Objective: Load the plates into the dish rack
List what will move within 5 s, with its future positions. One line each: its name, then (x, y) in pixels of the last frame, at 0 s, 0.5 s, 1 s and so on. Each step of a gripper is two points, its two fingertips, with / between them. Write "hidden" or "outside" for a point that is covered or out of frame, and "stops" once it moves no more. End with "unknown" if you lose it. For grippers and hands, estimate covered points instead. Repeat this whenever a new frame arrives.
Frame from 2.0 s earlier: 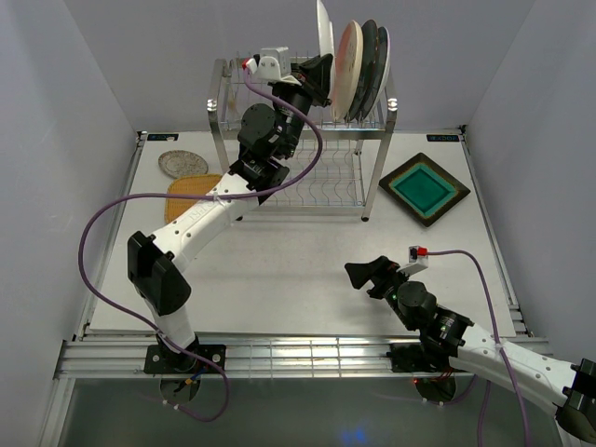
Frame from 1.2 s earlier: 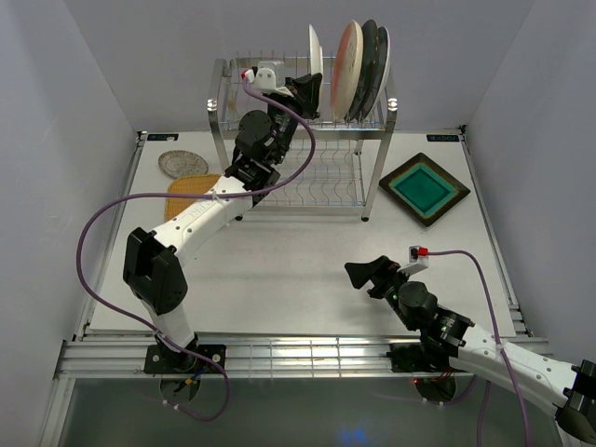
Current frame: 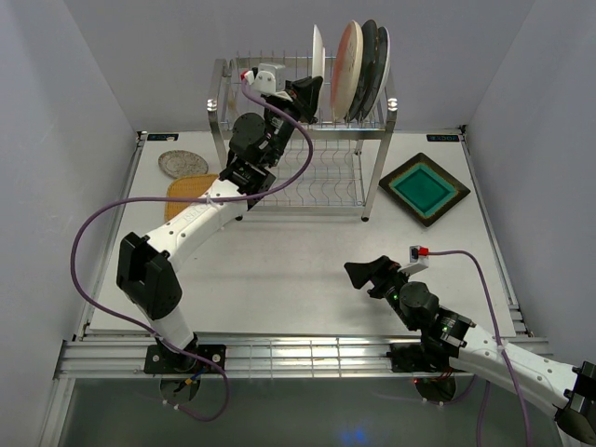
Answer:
left gripper: (315, 76)/(323, 77) (308, 73)/(323, 77) (287, 84)/(312, 93) (250, 125)/(284, 140) (225, 178)/(261, 195) (217, 210)/(250, 228) (217, 218)/(250, 238) (218, 226)/(250, 247) (213, 229)/(245, 251) (199, 226)/(232, 250) (188, 220)/(218, 247)
right gripper: (345, 264)/(369, 291) (345, 264)/(369, 291) (344, 264)/(369, 291) (343, 265)/(368, 290) (342, 267)/(367, 290) (352, 256)/(373, 280) (367, 253)/(391, 273) (382, 251)/(409, 266) (382, 252)/(411, 264) (375, 254)/(402, 264) (372, 255)/(394, 264)

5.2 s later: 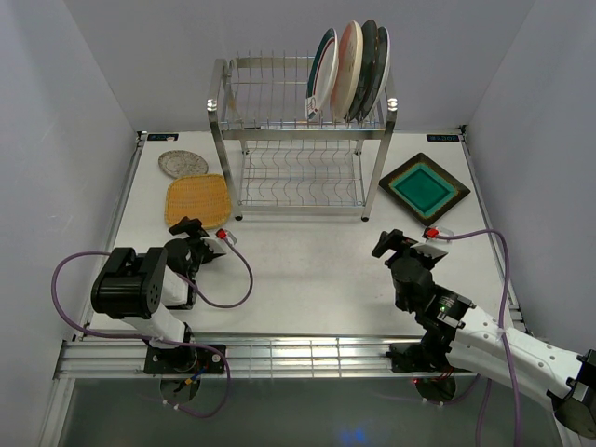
orange woven square plate: (197, 202) (197, 202) (197, 202) (197, 200) (197, 197) (197, 195) (197, 195) (198, 202) (190, 198) (181, 194) (181, 197)
left gripper: (185, 217)/(214, 245) (197, 219)/(210, 226) (203, 225)/(208, 229) (198, 225)/(202, 228) (195, 221)/(198, 224) (192, 216)/(195, 220) (193, 217)/(196, 220) (193, 224)/(196, 227) (185, 214)/(189, 217) (177, 204)/(181, 206) (171, 200)/(176, 202)

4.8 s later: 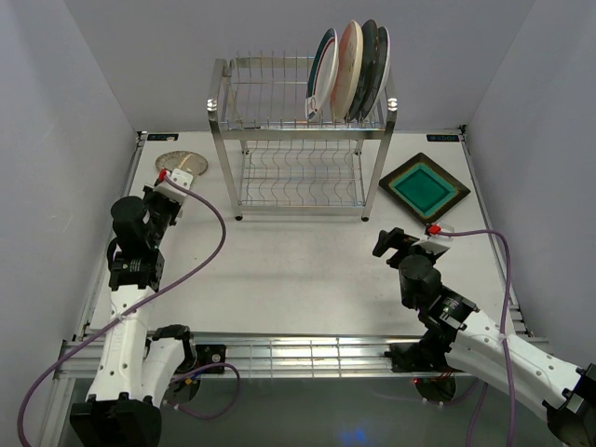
orange woven square plate: (176, 192) (184, 205) (191, 224) (198, 234) (200, 239) (202, 244) (207, 251) (213, 259) (218, 269) stops
left gripper: (171, 197)/(176, 199) (173, 205)/(177, 206) (179, 224)/(183, 226) (187, 240)/(191, 242) (191, 245)/(194, 248) (195, 249)/(197, 253) (198, 255)/(201, 259) (202, 262)/(204, 267) (205, 272)/(206, 276) (205, 268)/(208, 285) (205, 262)/(209, 293)
right gripper: (373, 254)/(389, 264) (372, 254)/(387, 264) (372, 254)/(387, 264) (372, 254)/(387, 264) (355, 250)/(366, 266) (334, 244)/(336, 269) (303, 233)/(291, 266) (266, 234)/(263, 270) (245, 244)/(246, 272) (242, 254)/(243, 270) (241, 266)/(242, 272)

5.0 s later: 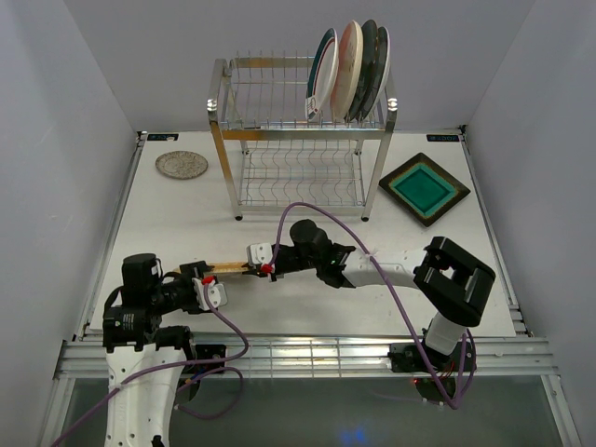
orange woven square plate: (220, 270) (222, 271) (221, 274) (221, 276) (221, 278) (222, 279) (229, 264) (236, 244) (235, 210) (217, 164) (203, 134)
left gripper: (205, 262)/(209, 293) (207, 258)/(212, 297) (208, 258)/(213, 295) (210, 265)/(213, 291) (211, 272)/(213, 286) (212, 277)/(213, 283) (218, 267)/(220, 272) (221, 250)/(224, 256) (214, 220)/(220, 226) (195, 168)/(200, 172) (181, 135)/(186, 138)
right gripper: (241, 266)/(242, 272) (243, 268)/(244, 274) (242, 271)/(243, 277) (241, 268)/(244, 283) (240, 262)/(245, 289) (241, 256)/(247, 293) (279, 241)/(271, 274) (316, 227)/(294, 254) (330, 220)/(303, 242) stops

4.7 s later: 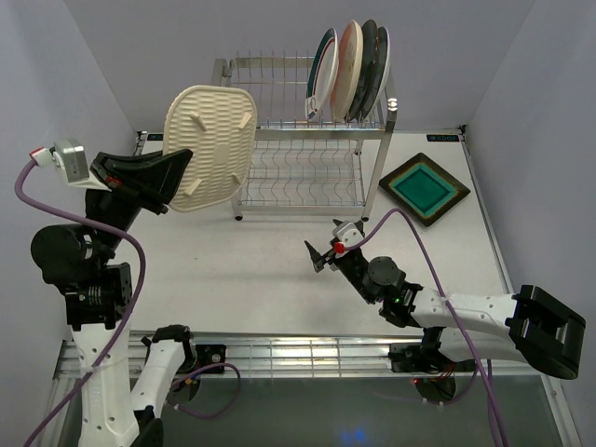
orange woven square plate: (210, 148) (200, 127) (200, 136) (202, 134) (200, 140) (223, 146) (232, 110) (241, 73) (274, 57) (282, 47) (297, 48)
left gripper: (188, 149)/(193, 153) (177, 128)/(183, 131) (176, 141)/(182, 145) (179, 141)/(184, 144) (176, 154)/(183, 158) (195, 161)/(202, 165) (208, 122)/(214, 125) (220, 81)/(226, 85) (262, 60)/(267, 64) (277, 46)/(282, 48) (295, 53)/(301, 54)

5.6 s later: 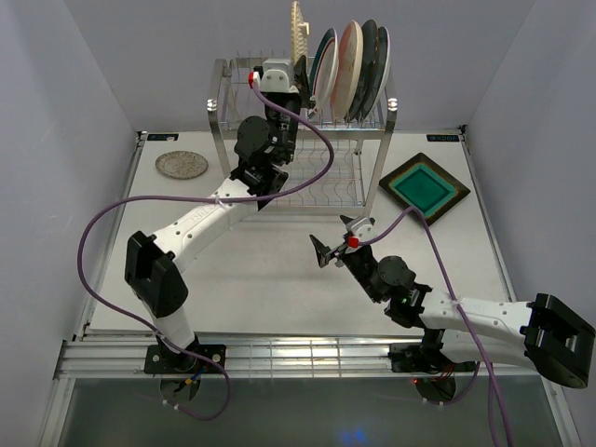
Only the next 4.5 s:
orange woven square plate: (298, 54) (303, 64) (301, 71) (296, 72) (299, 72) stops
left gripper: (297, 55)/(304, 55) (302, 58)/(310, 58) (299, 58)/(312, 58) (286, 56)/(318, 55) (284, 60)/(326, 61) (290, 59)/(329, 62) (283, 61)/(316, 66) (237, 103)/(275, 110) (189, 178)/(232, 185) (169, 207)/(212, 209)

